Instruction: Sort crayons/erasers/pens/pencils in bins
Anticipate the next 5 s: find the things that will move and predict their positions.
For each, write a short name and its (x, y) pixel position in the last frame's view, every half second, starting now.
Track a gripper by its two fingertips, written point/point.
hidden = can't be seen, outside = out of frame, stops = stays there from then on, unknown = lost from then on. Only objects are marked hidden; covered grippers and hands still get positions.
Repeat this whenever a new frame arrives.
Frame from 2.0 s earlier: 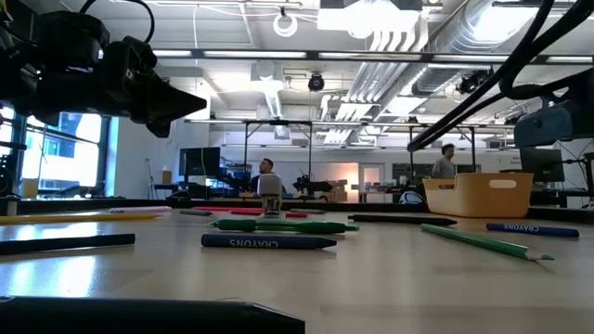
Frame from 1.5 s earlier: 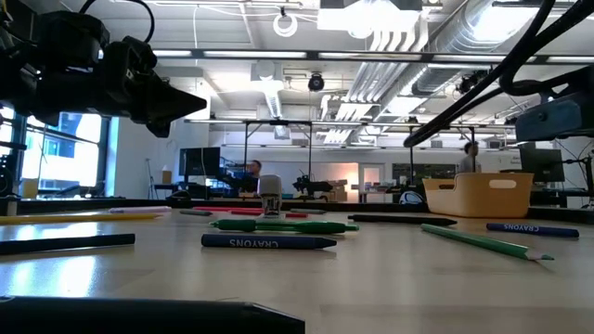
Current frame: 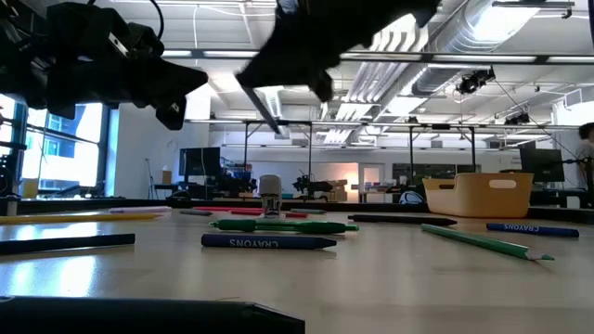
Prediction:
dark gray pen: (259, 106) (242, 76) (225, 47) (223, 39) (222, 42) (176, 53) hidden hidden hidden hidden hidden
robot's left gripper: (207, 78)/(207, 78) (213, 56)/(206, 46) (230, 47)/(221, 32) (236, 31)/(233, 26) (236, 38)/(235, 37) (208, 72)/(208, 71) (17, 73)/(16, 71) outside outside outside outside
robot's right gripper: (238, 77)/(238, 79) (220, 28)/(221, 30) (219, 13)/(219, 15) (218, 10)/(219, 12) (246, 12)/(252, 25) (300, 83)/(300, 83) (315, 93)/(315, 93) (310, 92)/(310, 92) stops

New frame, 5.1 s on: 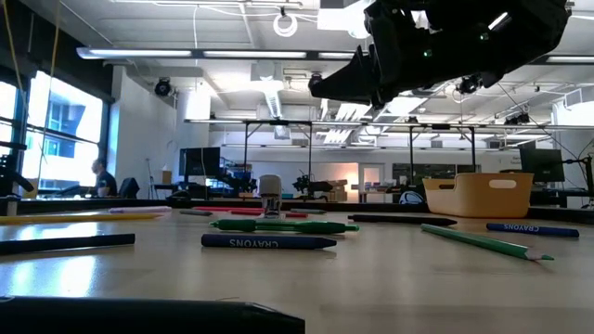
yellow pencil: (78, 218) (78, 218) (78, 218) (78, 218) (78, 218) (74, 218) (85, 216) (119, 211) (118, 216) (118, 222) (118, 227)
robot's left gripper: outside outside (104, 133)/(104, 133) (138, 173)/(138, 171) (126, 211)/(127, 211) (116, 222)/(118, 222) (126, 220)/(126, 220) (163, 203)/(163, 203) (168, 198)/(168, 198) (172, 187)/(172, 187) (167, 223)/(167, 223)
robot's right gripper: (311, 93)/(311, 93) (309, 84)/(309, 84) (309, 89)/(309, 89) (311, 97)/(311, 97) (312, 101)/(312, 101) (312, 101)/(312, 101) (312, 101)/(312, 101) (312, 101)/(312, 101) (309, 114)/(309, 114) stops

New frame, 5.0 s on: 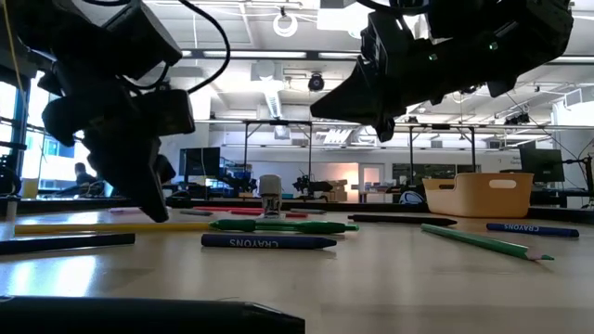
yellow pencil: (118, 227) (118, 227) (121, 227) (133, 227) (147, 226) (158, 223) (186, 225) (192, 226) (192, 226) (195, 226) (211, 221)
robot's left gripper: (167, 223)/(167, 223) (65, 209)/(59, 206) (40, 234)/(24, 233) (50, 240)/(46, 240) (59, 235)/(59, 235) (88, 221)/(88, 221) (120, 204)/(120, 204) (128, 203)/(128, 203) (136, 204)/(136, 204) (138, 193)/(138, 193) (165, 122)/(165, 122)
robot's right gripper: (310, 113)/(310, 113) (311, 114)/(311, 114) (311, 114)/(311, 114) (310, 113)/(310, 113) (293, 102)/(293, 102) (293, 115)/(298, 126) (284, 187)/(290, 194) (286, 215)/(291, 218) (266, 232)/(268, 231) (273, 252)/(273, 252) (272, 233)/(273, 233)

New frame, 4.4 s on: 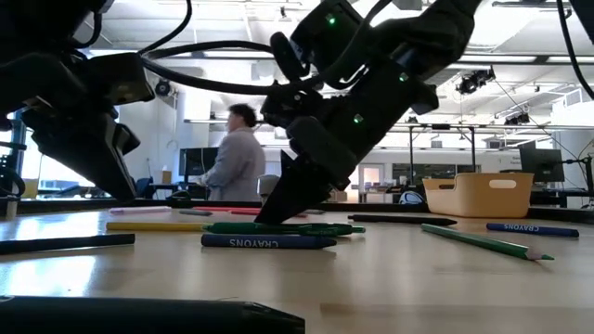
yellow pencil: (192, 226) (206, 224) (232, 209) (284, 144) (374, 114) (459, 125) hidden hidden hidden hidden hidden
robot's left gripper: (136, 203)/(136, 203) (160, 128)/(160, 128) (165, 135)/(165, 135) (164, 136)/(164, 136) (169, 137)/(169, 137) (168, 136)/(168, 136) (169, 133)/(169, 133) (171, 129)/(171, 129) (178, 117)/(178, 117) (193, 101)/(193, 101) (185, 88)/(185, 88)
robot's right gripper: (269, 250)/(270, 248) (270, 240)/(271, 240) (287, 210)/(287, 210) (324, 137)/(324, 138) (447, 104)/(447, 104) (485, 119)/(485, 119) (482, 172)/(483, 172) (483, 180)/(485, 180) (473, 169)/(475, 168) (406, 111)/(406, 111) (345, 95)/(345, 95)

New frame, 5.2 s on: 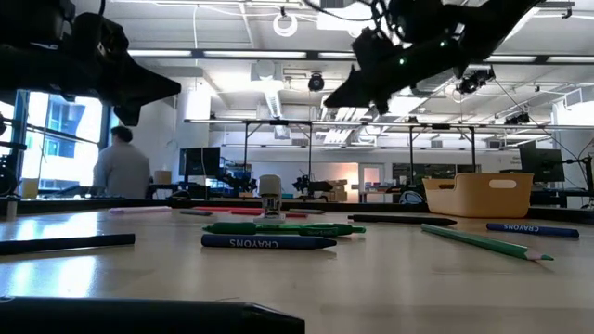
black pen: (403, 220) (403, 220) (403, 220) (413, 210) (439, 184) (464, 158) (529, 98) hidden hidden hidden hidden
robot's right gripper: (324, 108)/(324, 108) (337, 149)/(337, 149) (399, 193)/(405, 195) (410, 226)/(414, 224) (422, 233)/(423, 233) (444, 172)/(445, 173) (581, 79)/(583, 81) outside outside outside outside

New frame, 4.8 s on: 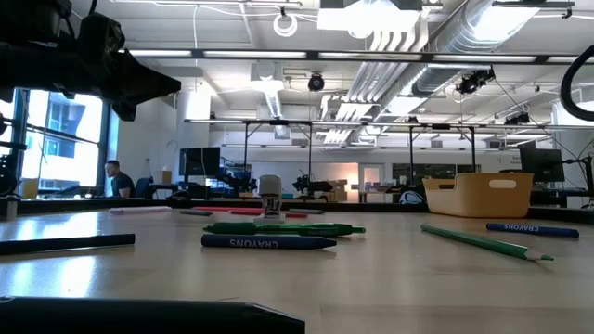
green pencil: (484, 243) (484, 243) (484, 243) (484, 243) (492, 243) (484, 224) (462, 172) (452, 147) (455, 149) hidden hidden
robot's right gripper: outside outside (542, 111)/(544, 112) (443, 201)/(462, 204) (448, 240)/(463, 240) (451, 234)/(453, 234) (423, 164)/(424, 164) (442, 145)/(443, 145) (445, 157)/(446, 157) (454, 181)/(454, 181) (458, 196)/(459, 196)

